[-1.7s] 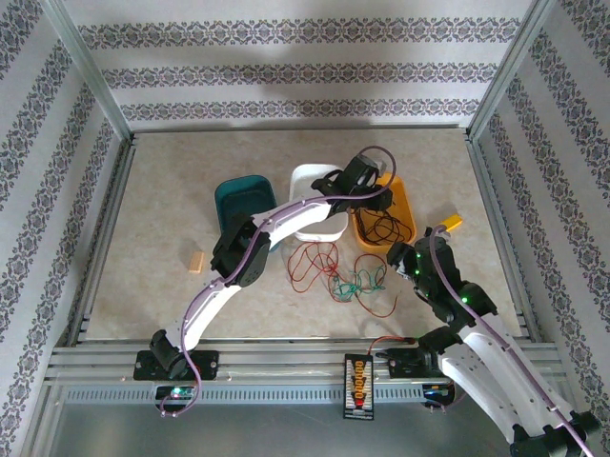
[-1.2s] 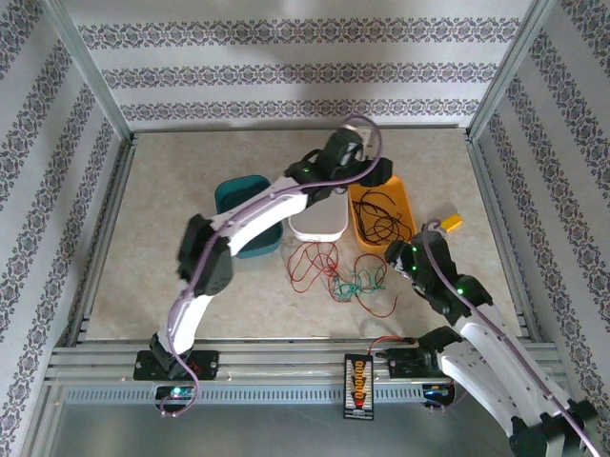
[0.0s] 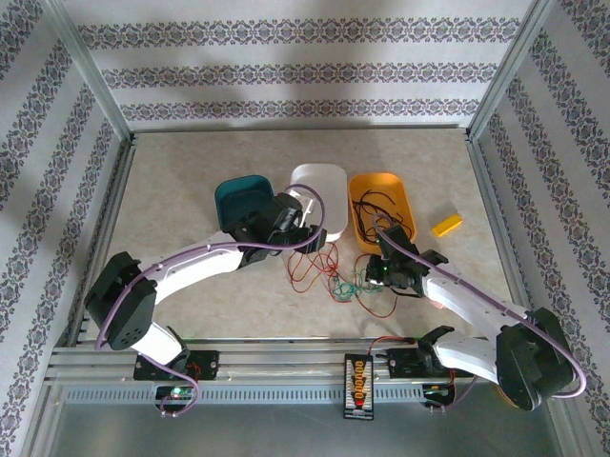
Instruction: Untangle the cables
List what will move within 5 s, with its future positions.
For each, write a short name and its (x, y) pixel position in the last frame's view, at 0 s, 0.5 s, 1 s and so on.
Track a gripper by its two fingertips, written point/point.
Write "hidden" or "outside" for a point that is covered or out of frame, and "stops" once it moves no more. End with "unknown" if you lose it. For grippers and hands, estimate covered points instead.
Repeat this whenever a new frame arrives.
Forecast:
green cable: (356, 283) (355, 278) (354, 273) (353, 268) (347, 264) (342, 260) (338, 259) (334, 259) (329, 251) (326, 247) (326, 259)
green cable: (363, 280) (361, 277) (359, 274) (356, 271) (352, 269) (347, 267) (343, 267) (338, 267) (355, 265) (358, 264) (358, 271)
green cable: (347, 287) (347, 284) (347, 282) (347, 280) (344, 278) (341, 277) (339, 277) (336, 276) (355, 270) (362, 271) (359, 279)
red cable: (369, 284) (367, 280) (364, 277) (362, 273) (355, 269) (347, 266) (346, 267) (345, 268) (334, 264) (331, 268) (333, 272)
robot's left gripper: (305, 228)/(322, 235) (335, 236)/(350, 249) (351, 250)/(359, 257) (353, 255)/(354, 255) (344, 253)/(344, 253) (331, 252)/(331, 252) (327, 255)/(328, 255) (327, 256)/(327, 256) (316, 257)/(316, 257) (310, 252)/(310, 252) (312, 268)/(312, 268)
robot's right gripper: (372, 273)/(373, 273) (369, 260)/(369, 260) (364, 256)/(364, 256) (366, 248)/(366, 248) (378, 253)/(378, 253) (372, 256)/(384, 264) (351, 267)/(365, 270) (341, 261)/(343, 261) (372, 266)/(372, 266) (360, 264)/(371, 268) (342, 247)/(354, 251)

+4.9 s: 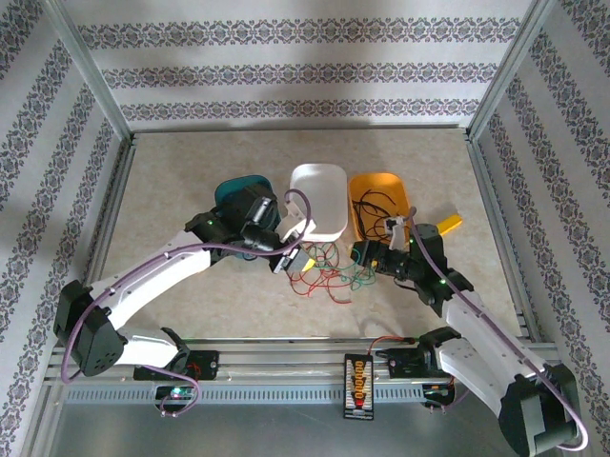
green cable: (326, 259) (325, 259) (324, 258) (324, 258) (324, 258) (324, 232) (324, 200) (324, 168) (320, 191) (317, 202) (317, 202)
green cable: (358, 271) (354, 270) (350, 270) (346, 268) (342, 271) (344, 274) (348, 276) (352, 279) stops
green cable: (359, 279) (357, 279) (354, 278) (351, 276) (346, 275) (347, 278) (349, 281) (351, 284) stops
red cable: (333, 272) (333, 273) (333, 273) (333, 273) (335, 279) (335, 281) (335, 283) stops
robot's left gripper: (312, 263)/(312, 263) (312, 268)/(312, 268) (312, 266)/(312, 266) (312, 266)/(312, 266) (312, 266)/(312, 266) (312, 230)/(312, 230) (281, 170)/(281, 170) (308, 172)/(308, 172) (303, 176)/(315, 179) (327, 213)/(341, 225) (338, 254)/(347, 268)
robot's right gripper: (349, 249)/(361, 253) (335, 255)/(347, 260) (343, 272)/(359, 276) (345, 281)/(361, 282) (356, 286)/(356, 286) (362, 292)/(362, 292) (362, 292)/(362, 292) (363, 276)/(363, 276) (367, 271)/(371, 272) (373, 267)/(389, 272) (361, 284)/(377, 288)

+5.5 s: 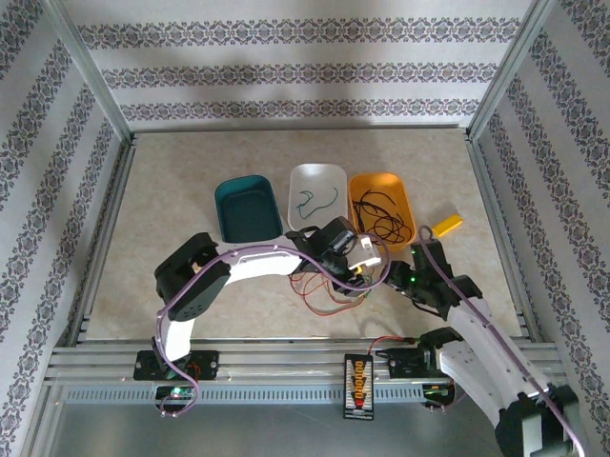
green cable: (361, 281) (360, 281) (359, 273) (352, 261) (343, 247) (325, 212) (313, 190) stops
green cable: (357, 288) (356, 288) (355, 287) (355, 285) (354, 284) (354, 284) (354, 285) (354, 284) (355, 284) (375, 272) (394, 253)
red cable: (335, 288) (335, 288) (335, 285) (334, 285) (334, 285) (334, 284) (334, 284) (334, 284) (335, 284) (345, 287) (351, 283)
robot's left gripper: (359, 272)/(365, 288) (364, 277)/(364, 277) (363, 262)/(363, 262) (350, 254)/(350, 254) (327, 232)/(327, 232) (310, 183)/(310, 183) (313, 188)/(329, 197) (335, 244)/(346, 259) (339, 261)/(348, 274) (335, 271)/(341, 281) (334, 272)/(339, 279)
robot's right gripper: (385, 274)/(401, 283) (383, 278)/(397, 287) (366, 278)/(379, 285) (369, 278)/(369, 278) (362, 266)/(371, 270) (375, 273)/(389, 281) (371, 283)/(385, 290) (370, 280)/(383, 285) (371, 282)/(371, 282) (394, 275)/(394, 275) (418, 258)/(418, 258)

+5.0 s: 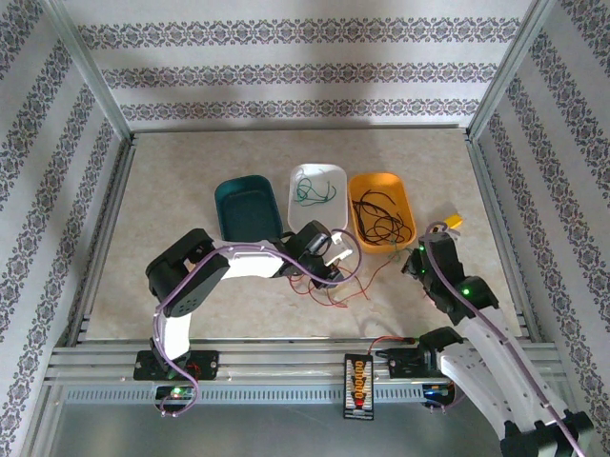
green cable: (394, 253) (360, 250) (359, 250) (359, 249) (355, 244) (347, 235) (335, 225) (324, 215) (317, 209) stops
robot's left gripper: (334, 272)/(339, 279) (332, 238)/(343, 250) (348, 236)/(352, 239) (350, 233)/(350, 233) (328, 232)/(328, 232) (275, 199)/(294, 205) (243, 203)/(268, 206) (245, 202)/(270, 205) (260, 206)/(284, 212) (316, 253)/(331, 270) (323, 279)/(326, 283)
robot's right gripper: (419, 257)/(419, 257) (382, 250)/(382, 250) (375, 250)/(375, 250) (386, 247)/(386, 247) (389, 242)/(389, 242) (387, 232)/(387, 232) (356, 188)/(356, 188) (337, 177)/(347, 172) (339, 173)/(354, 169) (367, 243)/(383, 245) (373, 241)/(389, 245)

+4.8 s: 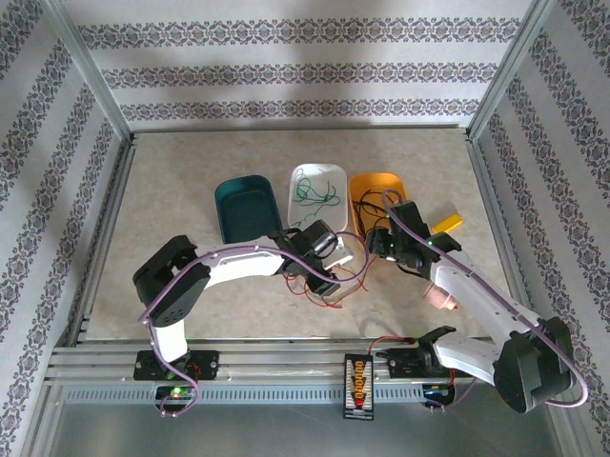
red cable: (310, 270) (314, 268) (326, 240) (316, 212) (305, 184) (303, 179) (289, 184) (272, 191) (242, 185) (236, 177) (248, 203)
red cable: (343, 279) (343, 278) (345, 277) (348, 273) (341, 271) (339, 270) (340, 249) (343, 222) (364, 220) (362, 220) (354, 222)
robot's left gripper: (325, 273)/(334, 287) (333, 270)/(333, 271) (334, 217)/(334, 218) (323, 184)/(323, 184) (302, 140)/(303, 140) (307, 141)/(308, 141) (306, 140)/(306, 140) (270, 145)/(270, 145) (242, 136)/(242, 136) (243, 144)/(244, 144) (249, 181)/(256, 180)
robot's right gripper: (372, 242)/(388, 246) (375, 239)/(391, 244) (378, 237)/(393, 242) (380, 238)/(395, 243) (379, 238)/(394, 244) (323, 266)/(335, 264) (310, 259)/(310, 259) (334, 218)/(334, 218) (350, 203)/(350, 203) (349, 205)/(349, 205) (345, 208)/(345, 208)

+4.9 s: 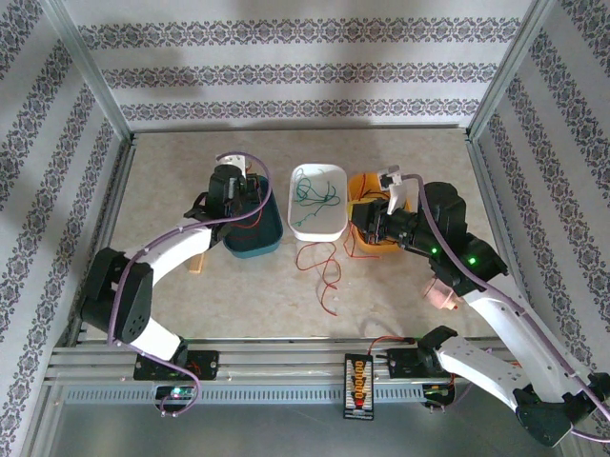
red cable: (248, 201) (248, 210) (248, 216) stops
red cable: (359, 221) (331, 227) (295, 218) (256, 204) (250, 218) stops
red cable: (319, 274) (319, 274) (319, 274) (319, 274) (319, 274) (319, 274) (318, 275) (322, 277) (321, 244) (278, 219) (261, 214)
robot's left gripper: (252, 176)/(252, 176) (228, 171)/(254, 166) (181, 216)/(206, 202) (170, 222)/(195, 205) (188, 216)/(214, 204) (234, 209)/(261, 206) (231, 203)/(260, 200) (230, 203)/(258, 200) (214, 204)/(243, 198) (191, 211)/(221, 200) (191, 212)/(221, 201)
robot's right gripper: (347, 206)/(347, 206) (334, 215)/(334, 215) (274, 202)/(274, 202) (238, 187)/(238, 187) (269, 197)/(285, 194) (322, 260)/(339, 255) (320, 271)/(333, 266) (332, 267)/(332, 267) (318, 235)/(318, 235) (258, 194)/(258, 194) (254, 198)/(267, 196)

